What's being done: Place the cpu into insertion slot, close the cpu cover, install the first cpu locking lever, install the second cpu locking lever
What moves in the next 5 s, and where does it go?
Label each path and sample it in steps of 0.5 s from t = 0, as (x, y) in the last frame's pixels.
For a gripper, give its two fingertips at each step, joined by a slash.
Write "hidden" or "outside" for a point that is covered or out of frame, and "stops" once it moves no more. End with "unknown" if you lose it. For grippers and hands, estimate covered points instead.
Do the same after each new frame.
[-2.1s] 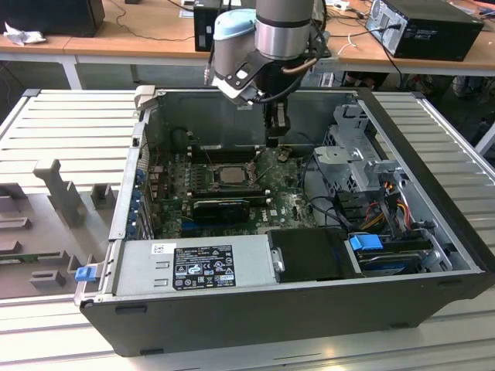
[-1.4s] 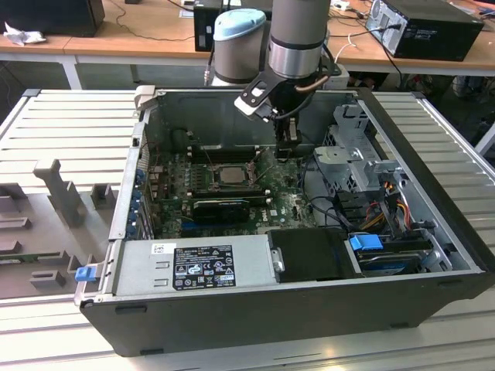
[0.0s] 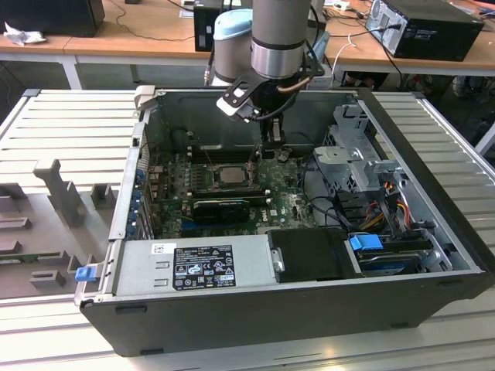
metal cpu socket cover: (252, 164) (251, 163) (248, 164) (244, 167) (240, 170) (235, 173) stops
gripper: (267, 158)/(267, 158) (263, 158)/(263, 158) (260, 158)/(260, 158) (256, 159)/(256, 158) (253, 161)/(253, 160) (248, 164)/(248, 164) (238, 168)/(238, 168) (235, 169)/(235, 169) (233, 169)/(233, 169) (233, 167)/(233, 167) (233, 165)/(233, 164)

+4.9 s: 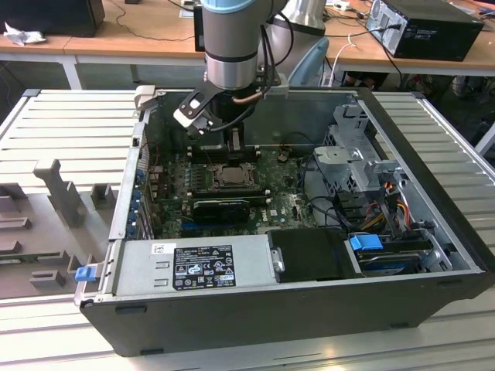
gripper: (233, 165)/(233, 165) (234, 161)/(234, 161) (234, 155)/(234, 154) (234, 147)/(234, 147) stops

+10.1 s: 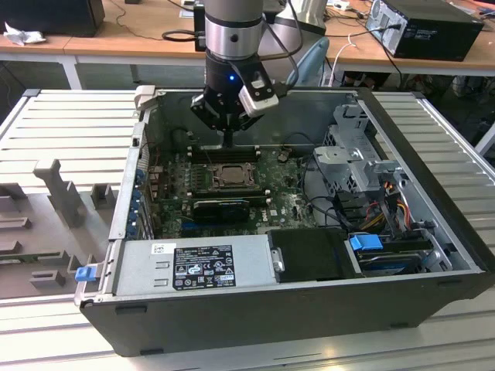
gripper: (228, 146)/(227, 146) (227, 146)/(227, 146) (226, 146)/(226, 146) (224, 146)/(224, 146) (220, 146)/(220, 146) (209, 147)/(209, 147) (199, 149)/(199, 149) (195, 150)/(194, 150) (194, 146)/(194, 147) (197, 146)/(196, 146) (199, 146)/(199, 146)

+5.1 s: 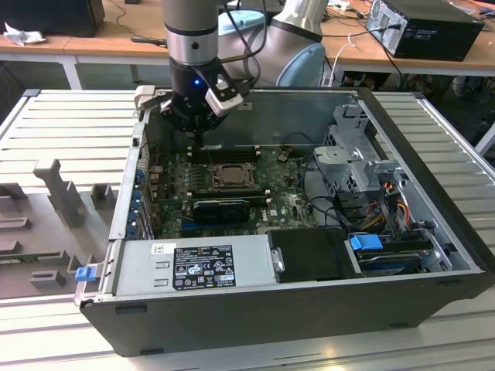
metal cpu locking lever: (208, 151) (210, 151) (211, 151) (213, 151) (215, 151) (222, 154) (228, 156) stops
gripper: (200, 146)/(199, 146) (203, 146)/(202, 146) (205, 146)/(205, 146) (208, 146)/(207, 146) (210, 146)/(210, 146) (213, 146)/(213, 146) (219, 145)/(218, 145) (220, 145)/(220, 145) (222, 145)/(222, 145) (224, 145)/(224, 145) (227, 146)/(226, 146)

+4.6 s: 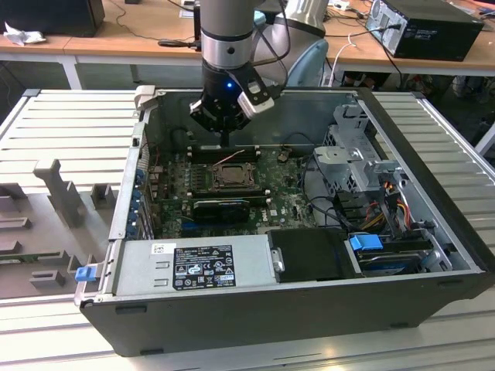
gripper: (224, 146)/(224, 146) (227, 146)/(227, 146) (230, 147)/(230, 147) (231, 151)/(231, 151) (234, 152)/(233, 152) (235, 154)/(234, 154) (237, 156)/(237, 156) (239, 157)/(239, 157) (239, 158)/(239, 158) stops

